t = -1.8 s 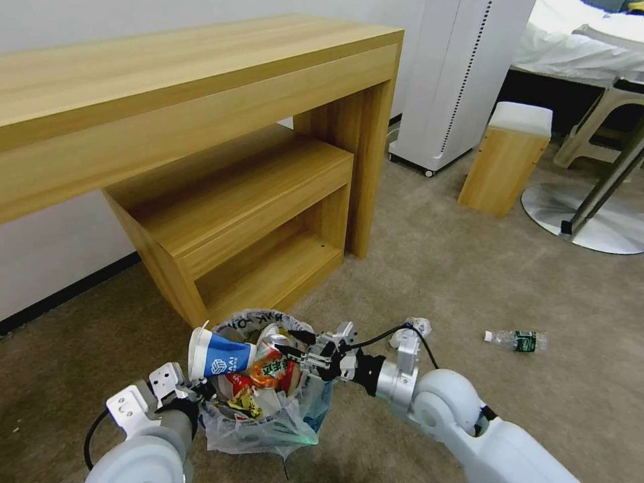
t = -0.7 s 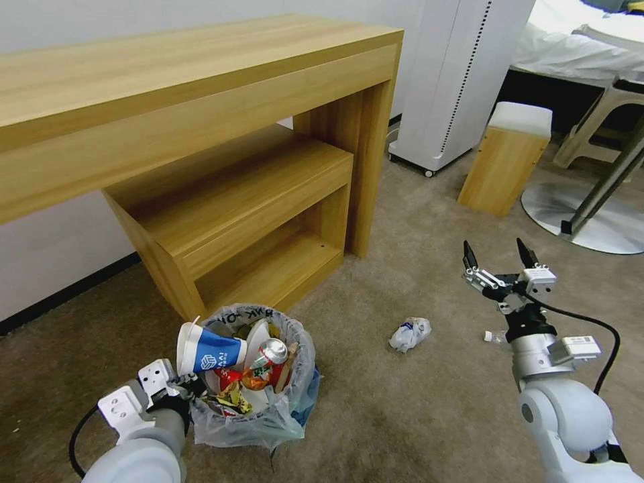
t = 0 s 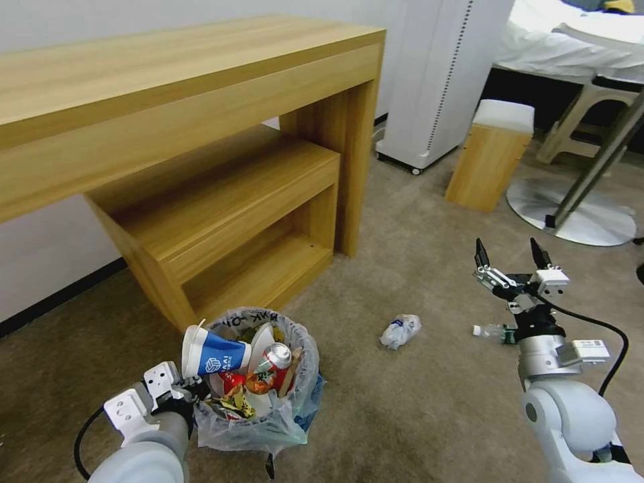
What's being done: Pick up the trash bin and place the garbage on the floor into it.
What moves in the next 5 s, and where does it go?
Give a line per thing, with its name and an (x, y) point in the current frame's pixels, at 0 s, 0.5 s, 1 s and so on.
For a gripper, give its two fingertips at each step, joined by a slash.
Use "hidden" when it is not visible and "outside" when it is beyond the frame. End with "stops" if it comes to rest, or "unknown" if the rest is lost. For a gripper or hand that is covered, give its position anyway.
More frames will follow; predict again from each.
trash bin with plastic liner: (259, 380) (262, 382) (265, 384) (267, 385) (268, 386) (268, 389) (270, 390) stops
crumpled white and blue plastic bag: (401, 331) (390, 329) (379, 326) (380, 353) (384, 372) (384, 375) (384, 375) (384, 375) (380, 365) (370, 338) (360, 312)
plastic water bottle with green label: (504, 333) (491, 327) (478, 320) (485, 345) (493, 363) stops
robot's left gripper: (199, 374)/(200, 374) (200, 375)/(200, 375) (204, 376)/(204, 376) (208, 379)/(208, 379) (208, 381)/(209, 381) stops
robot's right gripper: (533, 241)/(479, 241) (536, 242)/(482, 241) (530, 246)/(478, 245) (529, 250)/(477, 249) (499, 266)/(451, 268) (440, 331)/(404, 323) (427, 353)/(394, 338) (409, 361)/(378, 347) (399, 376)/(369, 364) (396, 372)/(383, 367) (386, 346)/(386, 346)

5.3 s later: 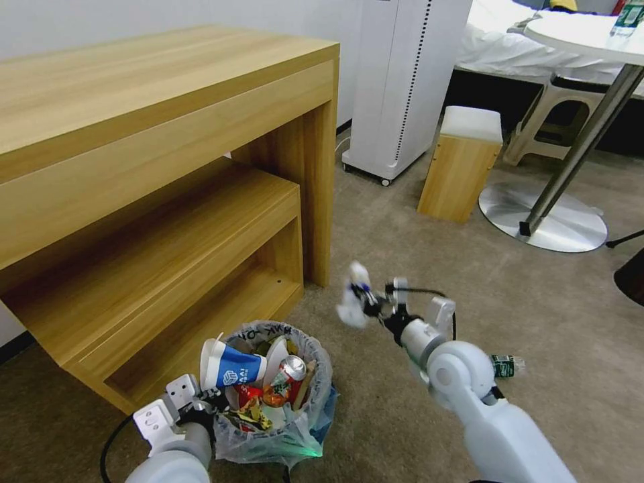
crumpled white and blue plastic bag: (354, 296) (323, 323) (291, 350) (267, 372) (271, 373) (271, 373) (264, 371) (271, 377) stops
plastic water bottle with green label: (494, 366) (494, 366) (494, 366) (494, 366) (494, 366) (494, 366) (494, 366) (494, 366) (486, 362) (474, 354) (470, 352)
robot's left gripper: (216, 388)/(217, 387) (231, 392)/(231, 392) (227, 389)/(228, 389) (226, 388)/(227, 388) (224, 387)/(224, 386) (222, 383)/(223, 383) (209, 377)/(210, 376) (218, 382)/(219, 382) stops
robot's right gripper: (351, 283)/(351, 283) (257, 303)/(257, 303) (235, 354)/(235, 354) (260, 355)/(251, 371) (285, 341)/(265, 380) (330, 315)/(308, 357) (446, 229)/(403, 243) (535, 253)/(482, 258) (527, 255)/(475, 262) (510, 275)/(463, 286) (495, 334)/(464, 354)

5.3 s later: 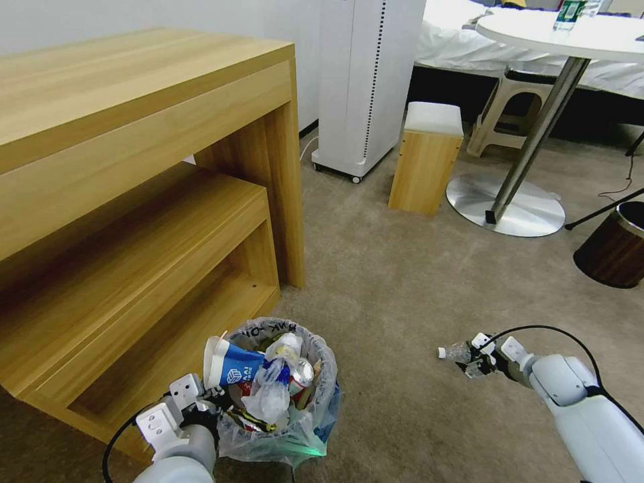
trash bin with plastic liner: (278, 390) (275, 391) (273, 391) (272, 390) (273, 390) (276, 390) (284, 395) (289, 394) (293, 392) (287, 389) (286, 393)
crumpled white and blue plastic bag: (275, 379) (272, 380) (270, 380) (269, 379) (270, 380) (273, 380) (282, 386) (287, 386) (289, 385) (284, 383) (282, 388)
plastic water bottle with green label: (468, 351) (468, 351) (467, 348) (464, 346) (440, 326) (397, 288) (322, 270) (287, 308) (275, 337) (277, 356) (276, 365)
robot's left gripper: (219, 384)/(220, 384) (218, 386)/(218, 386) (214, 387)/(215, 387) (214, 386)/(215, 385) (214, 385)/(214, 385) (218, 385)/(218, 385) (225, 388)/(226, 388) (230, 384)/(230, 384) (233, 384)/(234, 384) (228, 381)/(229, 381) (229, 387)/(230, 387)
robot's right gripper: (480, 337)/(458, 364) (489, 341)/(471, 368) (486, 332)/(466, 356) (486, 340)/(471, 358) (480, 346)/(476, 351) (413, 289)/(413, 289) (337, 268)/(337, 268) (294, 325)/(294, 325) (298, 336)/(298, 336) (313, 326)/(310, 348) (390, 222)/(358, 251)

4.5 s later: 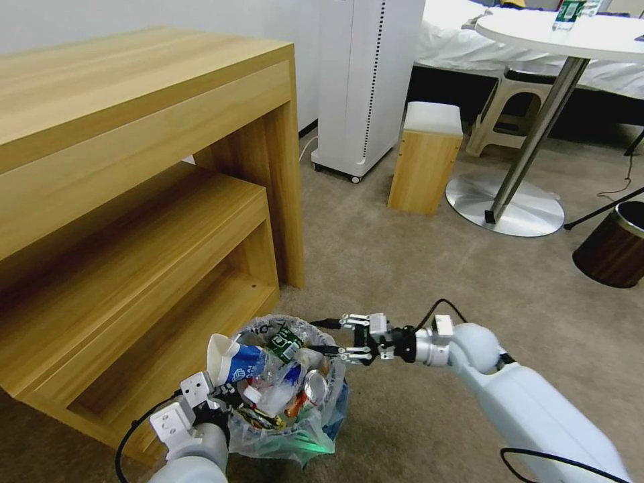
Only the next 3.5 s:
plastic water bottle with green label: (277, 357) (276, 365) (274, 370) (263, 376) (249, 389) stops
robot's left gripper: (228, 381)/(229, 381) (230, 388)/(230, 388) (234, 395)/(234, 394) (192, 380)/(214, 369) (183, 339)/(240, 335) (191, 328)/(247, 327) (189, 327)/(245, 330) (177, 320)/(233, 325)
robot's right gripper: (313, 325)/(311, 348) (394, 220)/(362, 248) (439, 220)/(397, 242) (437, 234)/(395, 252) (489, 260)/(433, 272) (524, 282)/(463, 287) (526, 293)/(465, 298) (522, 289)/(463, 295)

